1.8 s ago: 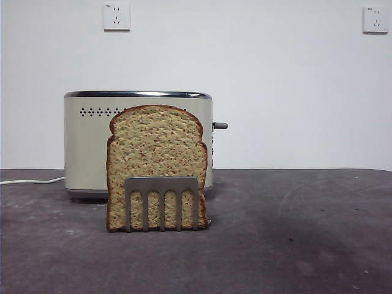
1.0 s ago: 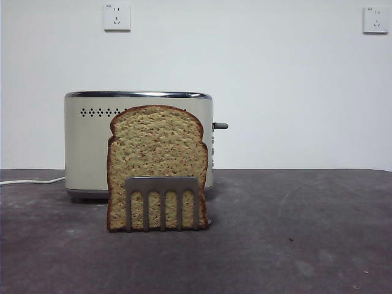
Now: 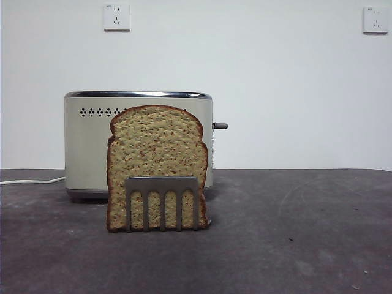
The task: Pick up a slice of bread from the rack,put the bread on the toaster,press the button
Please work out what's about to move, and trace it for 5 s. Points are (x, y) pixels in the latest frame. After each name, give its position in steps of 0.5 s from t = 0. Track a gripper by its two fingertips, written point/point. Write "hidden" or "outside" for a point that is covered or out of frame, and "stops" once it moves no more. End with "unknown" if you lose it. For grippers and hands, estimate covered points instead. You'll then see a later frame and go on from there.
slice of bread: (157, 168) (157, 168) (157, 168) (157, 168) (157, 168) (150, 92) (141, 7) (129, 40) (134, 56) (134, 84) (134, 108)
left gripper: outside outside (148, 51)/(154, 37) (155, 106)/(156, 96) (156, 126)/(156, 121) outside outside (124, 5)/(125, 3) (128, 24)/(130, 22) (129, 32)/(138, 30) (129, 39)/(145, 37)

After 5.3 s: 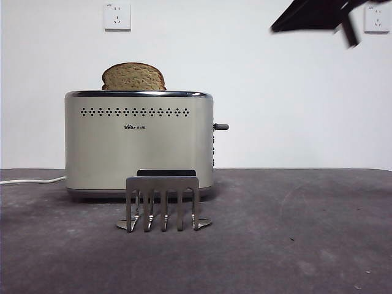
slice of bread: (134, 108) (134, 108) (134, 109) (134, 116) (134, 133) (134, 130) (132, 118) (130, 108) stops
gray toaster lever: (221, 127) (221, 127) (221, 127) (222, 135) (221, 153) (221, 149) (221, 134) (221, 126) stops
right gripper: (271, 31)/(271, 28) (230, 85)/(230, 83) (225, 110)/(225, 108) (222, 131)/(222, 129) (216, 148)/(216, 146) (218, 145)/(218, 143) (235, 102)/(235, 99) (265, 20)/(265, 18) outside outside outside

